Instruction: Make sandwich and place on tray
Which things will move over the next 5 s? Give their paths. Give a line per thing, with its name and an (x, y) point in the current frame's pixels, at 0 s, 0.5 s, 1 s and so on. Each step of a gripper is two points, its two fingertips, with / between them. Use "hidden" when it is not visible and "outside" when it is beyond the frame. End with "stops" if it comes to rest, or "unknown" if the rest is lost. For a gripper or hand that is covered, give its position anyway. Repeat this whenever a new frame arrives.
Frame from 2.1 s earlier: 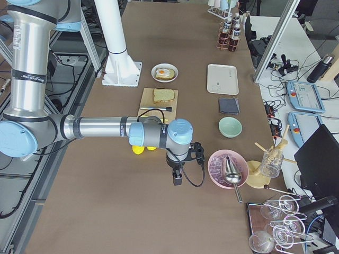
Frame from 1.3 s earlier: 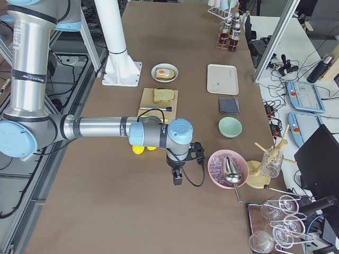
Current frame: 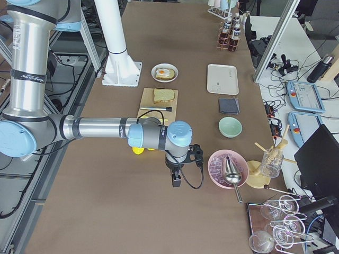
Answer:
robot's left gripper: outside outside outside outside outside/(195, 2) (196, 8)/(194, 11) (192, 13)/(190, 16) (191, 21)/(189, 23) (190, 26)/(188, 28) stops
robot's right gripper: (171, 165)/(174, 184) (173, 164)/(176, 183) (175, 164)/(179, 182) (176, 163)/(180, 182) (178, 157)/(181, 175) (180, 142)/(181, 159) (182, 126)/(182, 141) (180, 107)/(179, 121) (175, 96)/(174, 108) (171, 93)/(170, 104) (168, 95)/(168, 104)

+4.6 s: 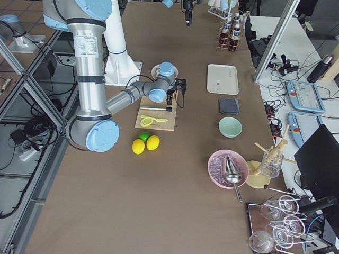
plain bread slice: (164, 95) (164, 95) (164, 95) (164, 95) (166, 90) (168, 85) (168, 80) (166, 74) (164, 68) stops
robot's right gripper: (171, 94)/(170, 104) (168, 95)/(167, 104) (167, 96)/(167, 104) (168, 98)/(168, 99) (168, 94)/(168, 94) (171, 87)/(171, 87) (172, 77)/(172, 77) (168, 65)/(168, 66) (165, 64)/(165, 64) (166, 67)/(166, 68) (166, 70)/(166, 70)

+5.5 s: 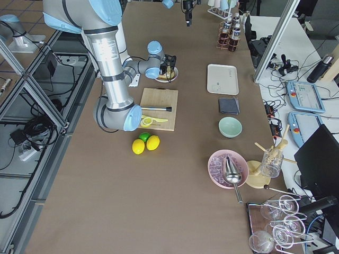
robot's left gripper: (190, 27)/(188, 29) (190, 27)/(188, 29) (190, 27)/(188, 29) (190, 27)/(188, 29) (190, 27)/(188, 29) (189, 29)/(187, 30) (187, 32)/(185, 34) (186, 35)/(183, 36) (182, 41)/(179, 43) (174, 54)/(171, 56) (166, 60)/(163, 63)
robot's right gripper: (166, 72)/(166, 72) (166, 74)/(166, 74) (166, 75)/(166, 75) (167, 71)/(166, 76) (176, 70)/(173, 80) (188, 87)/(186, 97) (188, 117)/(189, 129) (182, 148)/(184, 164) (177, 165)/(179, 184) (175, 168)/(176, 187) (175, 168)/(176, 187)

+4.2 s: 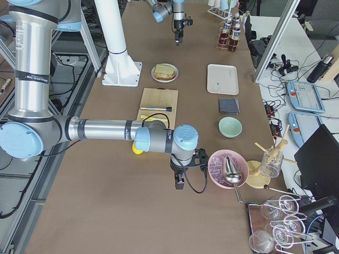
robot's left gripper: (180, 46)/(177, 48) (171, 56)/(168, 59) (165, 61)/(162, 64) (164, 61)/(163, 64) (164, 62)/(164, 65) (163, 64)/(163, 66) (162, 66)/(162, 67) stops

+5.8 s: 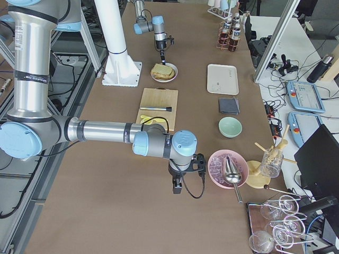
plain bread slice: (162, 69) (171, 65) (185, 66) (204, 68) (218, 70) (222, 73) (222, 74) stops
round white plate: (164, 72) (173, 69) (188, 69) (205, 70) (219, 72) (223, 75) (223, 76) stops
bread slice with fried egg: (164, 74) (173, 70) (188, 70) (205, 72) (220, 74) (223, 77) (223, 78) stops
robot's left gripper: (164, 66)/(164, 66) (170, 62)/(170, 62) (185, 61)/(185, 62) (203, 65)/(203, 65) (216, 65)/(216, 65) (219, 67)/(219, 67) (217, 70)/(217, 71) (218, 64)/(220, 67) (207, 48)/(210, 52) (195, 30)/(195, 34) (195, 9)/(192, 14)

